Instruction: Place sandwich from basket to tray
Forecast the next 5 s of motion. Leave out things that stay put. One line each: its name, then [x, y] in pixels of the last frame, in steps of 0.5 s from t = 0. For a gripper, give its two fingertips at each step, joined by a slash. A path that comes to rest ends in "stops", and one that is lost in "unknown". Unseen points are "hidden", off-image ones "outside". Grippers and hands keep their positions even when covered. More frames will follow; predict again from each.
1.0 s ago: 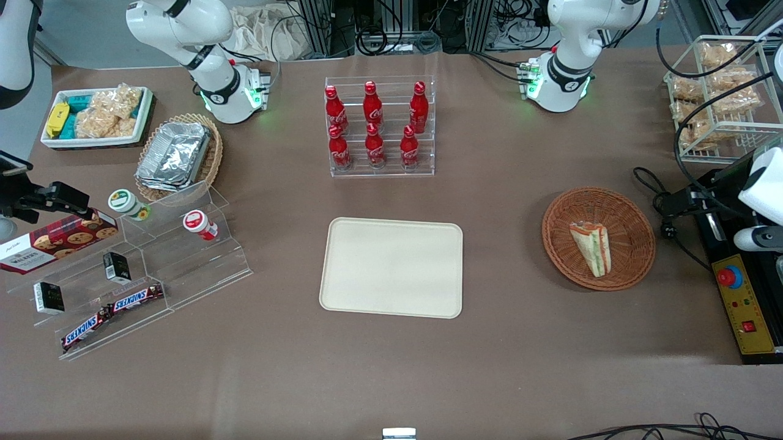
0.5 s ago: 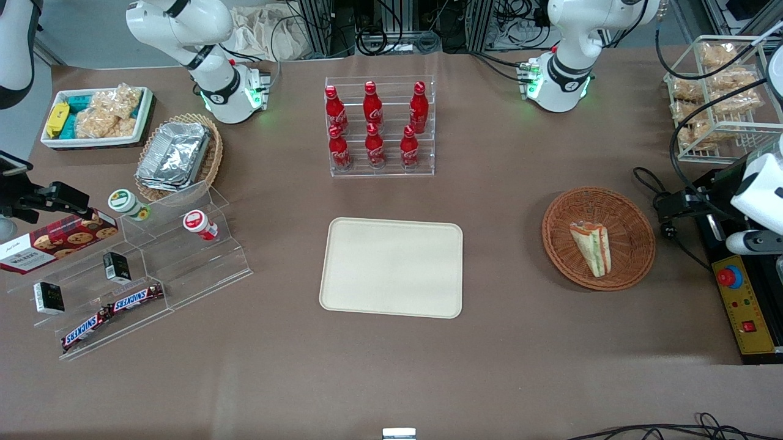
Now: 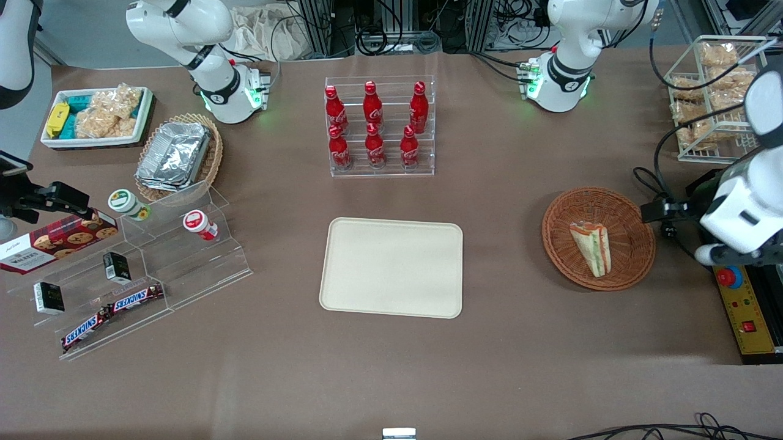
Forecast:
wrapped triangular sandwich: [592, 247] [592, 247] [592, 247] [592, 247] [592, 247] [592, 247] [592, 247] [592, 247] [595, 242] [578, 237] [552, 240]
gripper: [646, 226]/[694, 224] [614, 248]/[654, 246] [599, 245]/[633, 240] [590, 248]/[623, 241] [589, 248]/[621, 241] [597, 251]/[630, 243] [592, 255]/[622, 243] [585, 253]/[612, 242] [586, 247]/[597, 243] [600, 231]/[607, 230] [503, 252]/[511, 252]

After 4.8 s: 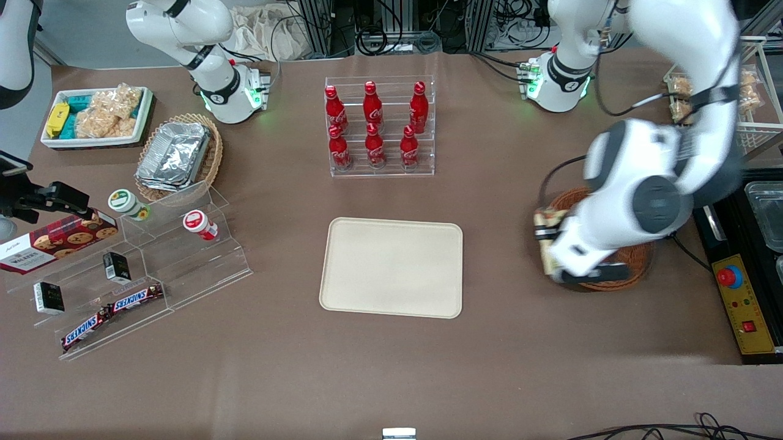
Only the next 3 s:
wrapped triangular sandwich: [552, 240] hidden hidden hidden hidden [449, 265] [449, 265]
gripper: [550, 239]/[557, 239] [475, 262]/[482, 263] [450, 264]/[456, 265] [445, 268]/[452, 269] [437, 263]/[467, 265] [487, 262]/[526, 263] [588, 240]/[633, 241]

